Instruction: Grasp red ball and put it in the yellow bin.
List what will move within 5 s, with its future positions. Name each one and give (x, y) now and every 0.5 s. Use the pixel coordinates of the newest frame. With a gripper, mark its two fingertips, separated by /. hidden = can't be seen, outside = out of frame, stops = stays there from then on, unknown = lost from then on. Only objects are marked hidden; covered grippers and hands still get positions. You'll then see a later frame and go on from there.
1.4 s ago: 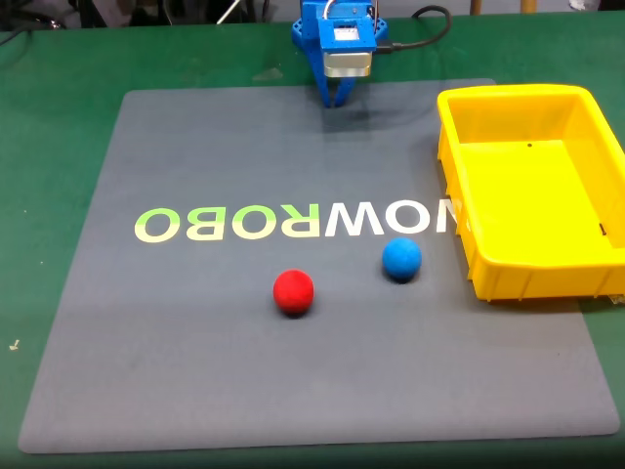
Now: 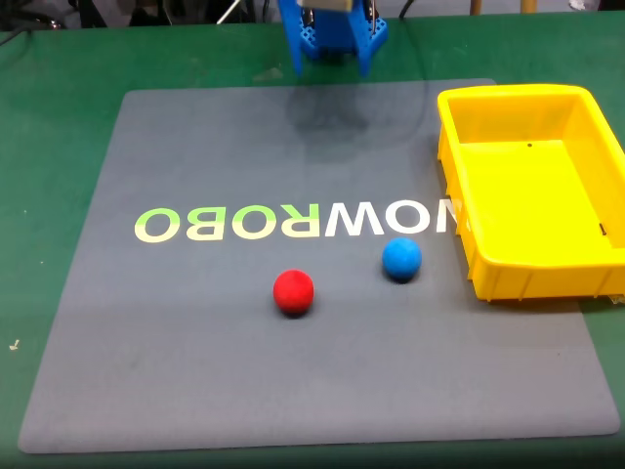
red ball: (293, 291) (293, 291) (293, 291) (293, 291) (293, 291) (292, 292) (287, 289) (374, 193) (514, 87) (572, 72) (572, 115)
blue robot gripper: (299, 74)/(364, 75) (256, 152)/(329, 155) (242, 223)/(320, 227) (247, 276)/(325, 279) (257, 298)/(330, 301) (270, 308)/(321, 309) (269, 307)/(306, 310) (358, 216)/(398, 216) (500, 116)/(541, 109) (560, 102)/(595, 91) (561, 98)/(607, 79)

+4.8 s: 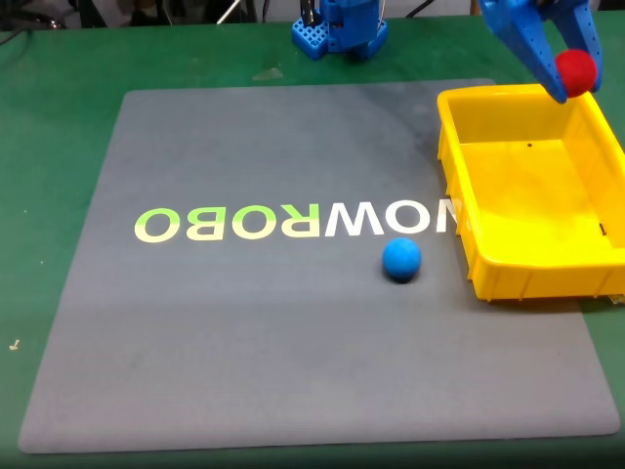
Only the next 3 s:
red ball: (574, 73) (568, 177) stops
blue robot gripper: (562, 103)/(596, 92) (559, 92)/(623, 59) (435, 72)/(475, 57) (337, 96)/(351, 94) (323, 113)/(332, 112) (327, 110)/(335, 109) (329, 107)/(338, 107)

